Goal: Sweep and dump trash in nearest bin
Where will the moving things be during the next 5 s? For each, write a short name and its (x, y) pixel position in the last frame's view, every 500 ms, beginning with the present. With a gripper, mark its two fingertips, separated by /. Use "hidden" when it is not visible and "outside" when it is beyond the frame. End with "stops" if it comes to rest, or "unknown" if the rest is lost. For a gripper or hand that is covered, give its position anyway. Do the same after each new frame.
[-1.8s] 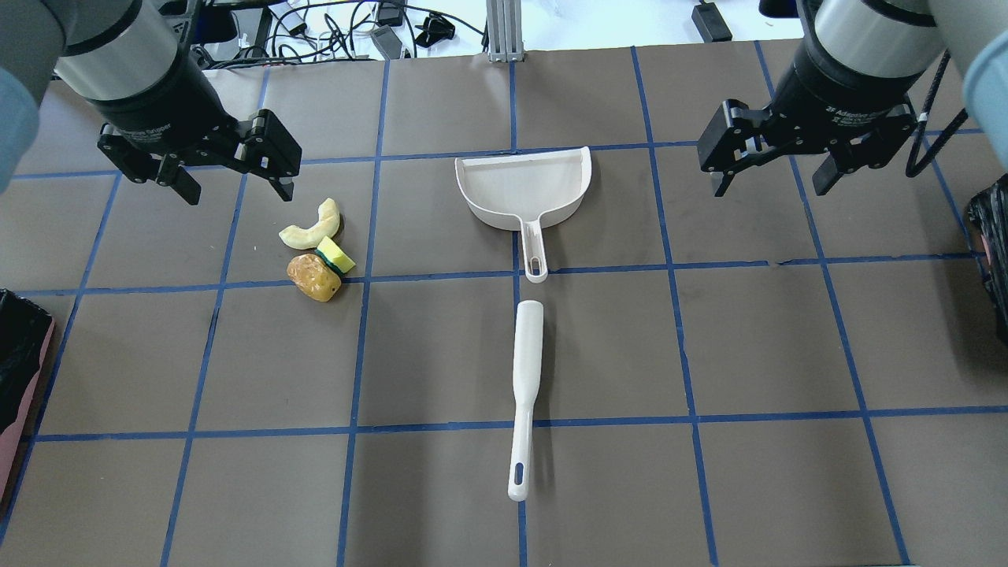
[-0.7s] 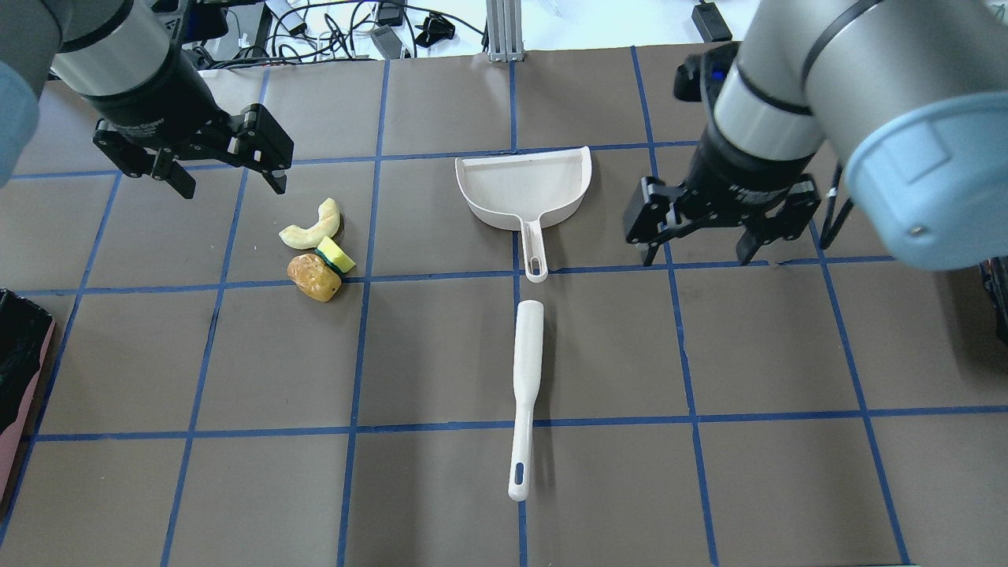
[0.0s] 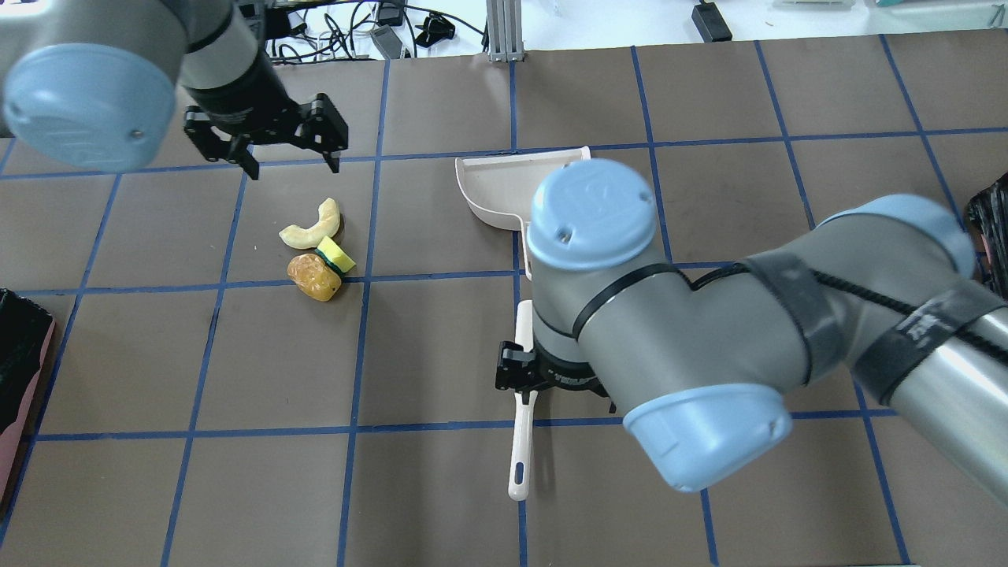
white dustpan: (526, 195) (526, 195) (526, 195) (526, 195) (526, 195) (526, 195) (533, 192) (505, 172) (448, 138) (392, 105) (297, 126)
white hand brush: (526, 394) (526, 394) (527, 394) (529, 394) (531, 394) (541, 397) (566, 394) (580, 387) (583, 382) (587, 376) (591, 390)
robot's left gripper: (271, 175)/(344, 169) (395, 187)/(461, 179) (454, 212)/(516, 206) (485, 237)/(543, 232) (504, 251)/(562, 247) (511, 263)/(559, 261) (518, 266)/(553, 265) (526, 263)/(547, 263) (479, 219)/(500, 221) (350, 166)/(370, 172) (199, 159)/(216, 170)
robot's right gripper: (525, 403)/(603, 411) (492, 450)/(558, 457) (501, 466)/(554, 471) (514, 469)/(539, 471) (516, 466)/(536, 468) (535, 472)/(557, 473) (567, 469)/(589, 470) (571, 454)/(593, 455) (577, 447)/(600, 447) (575, 448)/(598, 449) (582, 470)/(605, 471)

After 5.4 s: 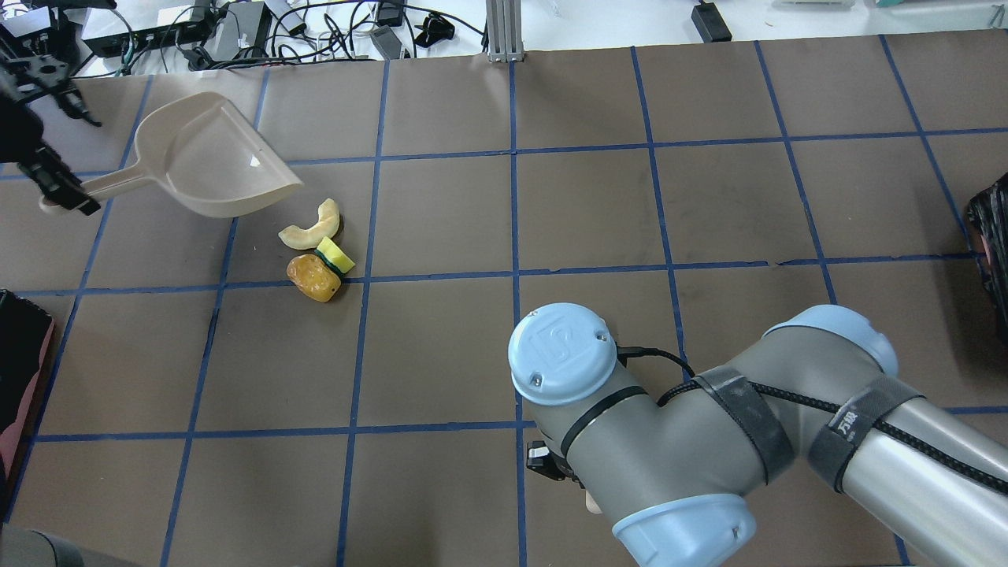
white dustpan: (202, 159) (164, 232) (171, 251) (181, 262) (194, 260) (200, 258) stops
white hand brush: (595, 408) (595, 409) (593, 408) (591, 406) (590, 405) (588, 404) (587, 403) (587, 403) (582, 397) (559, 371) (536, 346)
robot's left gripper: (71, 206)/(79, 221) (38, 237)/(35, 255) (58, 241)/(52, 259) (71, 241)/(63, 258) (91, 239)/(83, 256) stops
robot's right gripper: (587, 481)/(609, 481) (587, 484)/(609, 484) (587, 484)/(608, 484) (587, 485)/(608, 485) (587, 483)/(608, 483) (589, 481)/(609, 480) (586, 481)/(615, 480) (590, 481)/(609, 480) (585, 479)/(605, 477) (569, 444)/(588, 443) (543, 424)/(562, 423)

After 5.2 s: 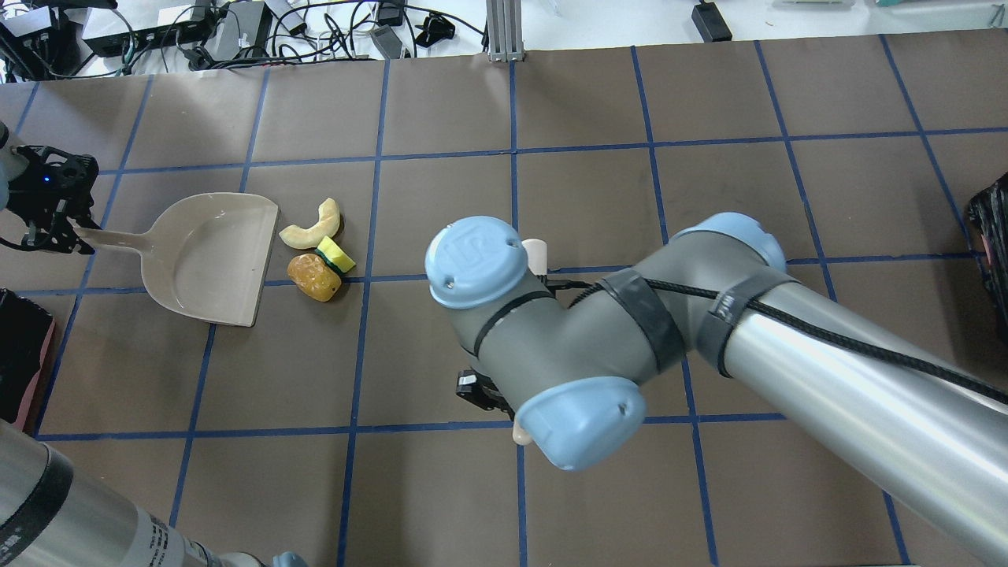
white hand brush: (528, 337) (433, 314) (342, 291) (306, 285) (271, 280) (252, 272) (282, 256) (312, 240) (358, 224) (355, 221) (326, 222)
pale yellow curved peel: (313, 227) hidden hidden hidden hidden hidden hidden hidden hidden (293, 211) hidden
yellow-green sponge: (334, 257) hidden hidden hidden hidden hidden hidden hidden (258, 265) stops
orange-brown bread roll: (313, 277) hidden hidden hidden hidden hidden hidden (209, 288) stops
robot's right gripper: (509, 412)/(529, 413) (364, 378)/(381, 381) (308, 354)/(324, 359) (289, 363)/(304, 368) (265, 358)/(282, 361) (234, 350)/(252, 347) (227, 350)/(246, 347) (277, 322)/(295, 323) (326, 282)/(342, 285) (313, 271)/(328, 276) (287, 284)/(303, 288)

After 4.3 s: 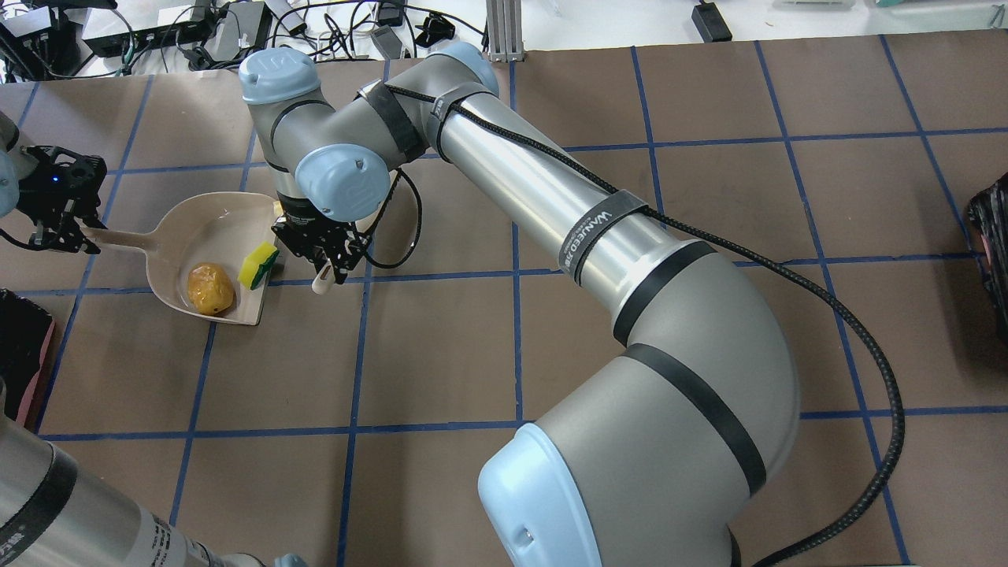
white dustpan: (206, 257) (206, 257) (206, 257) (206, 257) (206, 257) (206, 252) (193, 246) (104, 240) (26, 258) hidden hidden
white hand brush: (364, 221) (337, 221) (304, 227) (256, 269) (255, 256) (337, 261) (433, 277) (491, 325) (514, 364) (509, 380) (514, 385)
pale yellow curved peel: (293, 211) hidden (255, 225) (221, 250) (208, 249) (207, 244) (196, 239) (109, 235) hidden hidden hidden
yellow-green sponge: (258, 265) (258, 265) (253, 267) hidden (222, 279) (223, 275) (213, 270) (132, 267) hidden hidden hidden
orange-brown bread roll: (209, 288) (209, 288) (209, 288) (195, 290) (192, 290) (192, 287) (181, 284) (100, 285) hidden hidden hidden
robot's left gripper: (102, 238)/(95, 255) (102, 238)/(95, 255) (102, 239)/(95, 255) (102, 238)/(95, 255) (102, 239)/(95, 255) (102, 238)/(94, 255) (92, 233)/(86, 250) (21, 237)/(16, 256) outside outside outside
robot's right gripper: (324, 272)/(339, 277) (291, 279)/(306, 284) (290, 295)/(307, 295) (282, 343)/(299, 337) (273, 335)/(291, 331) (304, 298)/(320, 301) (427, 352)/(445, 353) (517, 407)/(536, 406) (509, 441)/(528, 439) (508, 455)/(526, 453) (513, 461)/(531, 459)

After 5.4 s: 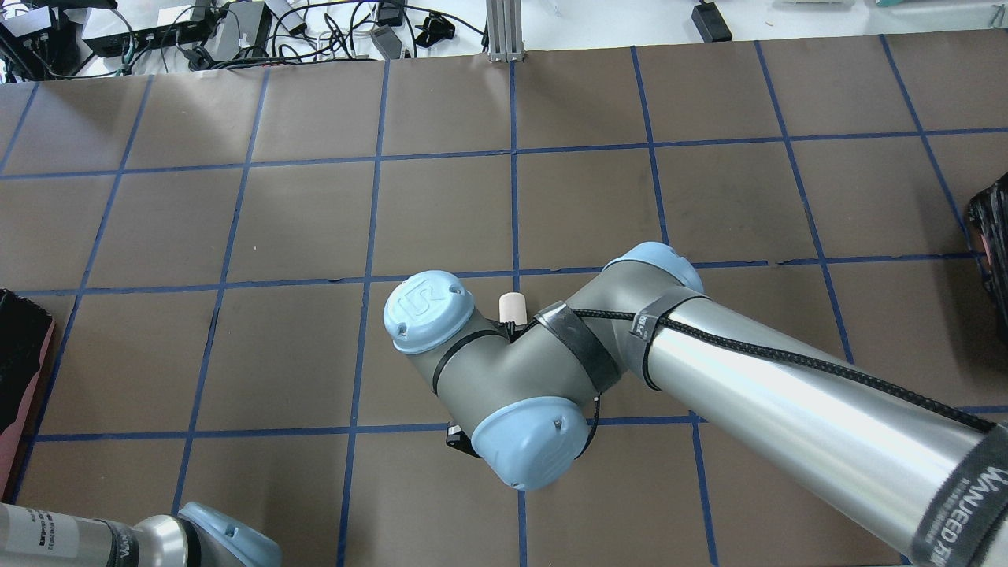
white dustpan: hidden hidden hidden hidden hidden (87, 109) (160, 86) (216, 71) (259, 64) (300, 63) (373, 72)
robot's left gripper: outside outside outside outside outside outside (19, 137)/(39, 153) (109, 131)/(131, 144) (164, 131)/(188, 140) (227, 133)/(252, 140) (311, 140)/(335, 144)
robot's right gripper: (512, 460)/(530, 459) (511, 462)/(530, 461) (502, 462)/(544, 457) (495, 460)/(550, 454) (504, 459)/(544, 454) (513, 456)/(531, 455) (508, 451)/(526, 451) (507, 453)/(533, 453) (495, 447)/(541, 447) (471, 395)/(539, 392) (540, 316)/(619, 307)

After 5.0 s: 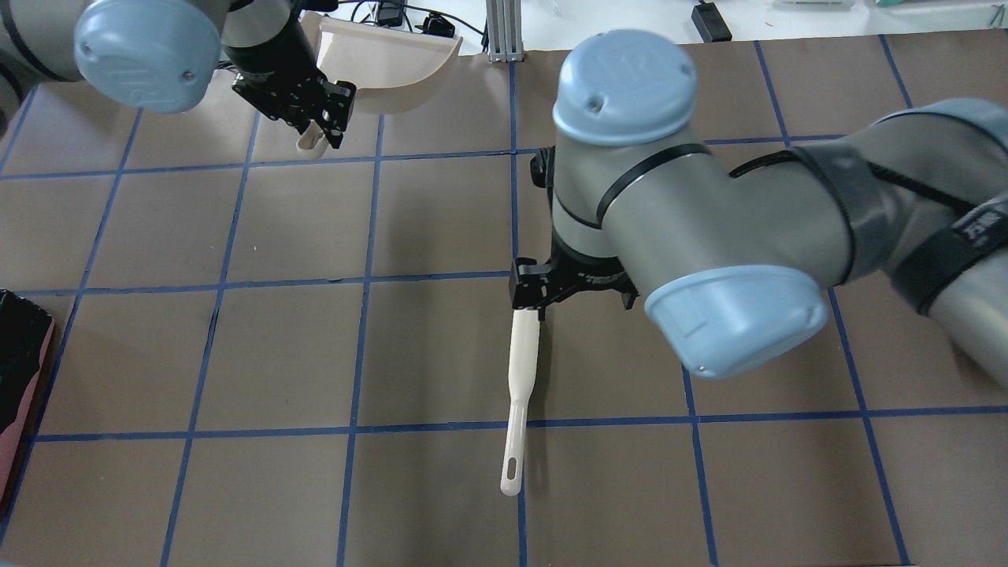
white dustpan: (378, 72) (451, 109) (491, 158) (519, 194) (522, 199) (522, 201) (523, 207) stops
robot's left gripper: (315, 141)/(338, 145) (396, 174)/(418, 177) (459, 226)/(481, 229) (481, 251)/(503, 253) (487, 255)/(508, 257) (494, 260)/(515, 260) (501, 271)/(523, 271) (500, 277)/(528, 277) (466, 247)/(528, 244) (359, 178)/(424, 168) (195, 143)/(271, 139)
robot's right gripper: (545, 310)/(624, 301) (656, 194)/(742, 189) (724, 140)/(815, 142) (730, 138)/(821, 139) (727, 138)/(818, 138) (723, 147)/(812, 148) (714, 157)/(800, 157) (711, 158)/(796, 159) (705, 159)/(791, 159) (666, 167)/(750, 160) (661, 171)/(746, 163)

